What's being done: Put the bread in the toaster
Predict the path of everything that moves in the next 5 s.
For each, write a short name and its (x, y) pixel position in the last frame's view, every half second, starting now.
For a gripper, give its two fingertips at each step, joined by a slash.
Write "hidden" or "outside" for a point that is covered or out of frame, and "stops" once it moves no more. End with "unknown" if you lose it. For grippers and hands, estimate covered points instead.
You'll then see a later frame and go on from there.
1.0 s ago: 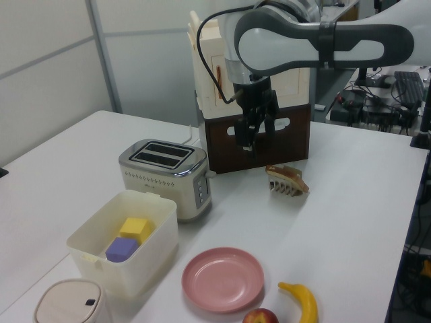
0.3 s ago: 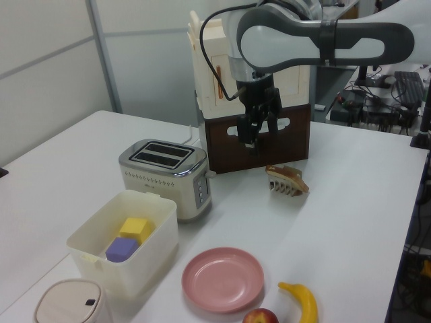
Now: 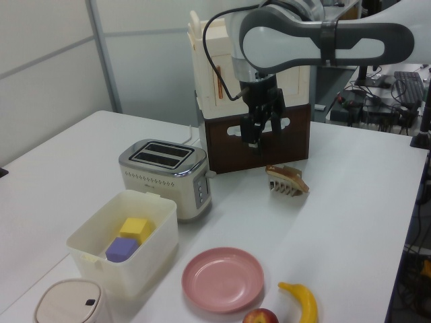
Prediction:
slice of bread: (287, 180) (287, 180) (287, 180) (287, 180) (287, 180) (287, 179) (287, 173) (278, 140) (237, 118) (186, 115) (153, 127)
gripper: (277, 133)/(258, 153) (297, 143)/(282, 162) (311, 152)/(301, 172) (309, 169)/(303, 189) (305, 174)/(299, 190) (298, 170)/(292, 183) (296, 169)/(295, 173) (290, 132)/(288, 136) (247, 112)/(243, 115) (198, 111)/(194, 114) (162, 130)/(158, 132)

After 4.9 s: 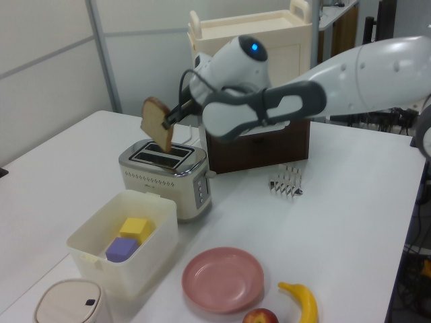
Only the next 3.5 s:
slice of bread: (157, 124) (146, 133) (153, 137) (158, 137) (160, 139) (158, 158) (156, 165) (157, 164)
gripper: (169, 124)/(165, 126) (158, 133)/(154, 135) (164, 140)/(160, 142) (175, 138)/(171, 140) (175, 134)/(172, 138) (175, 144)/(171, 149) (188, 134)/(174, 150) (217, 149)/(201, 165)

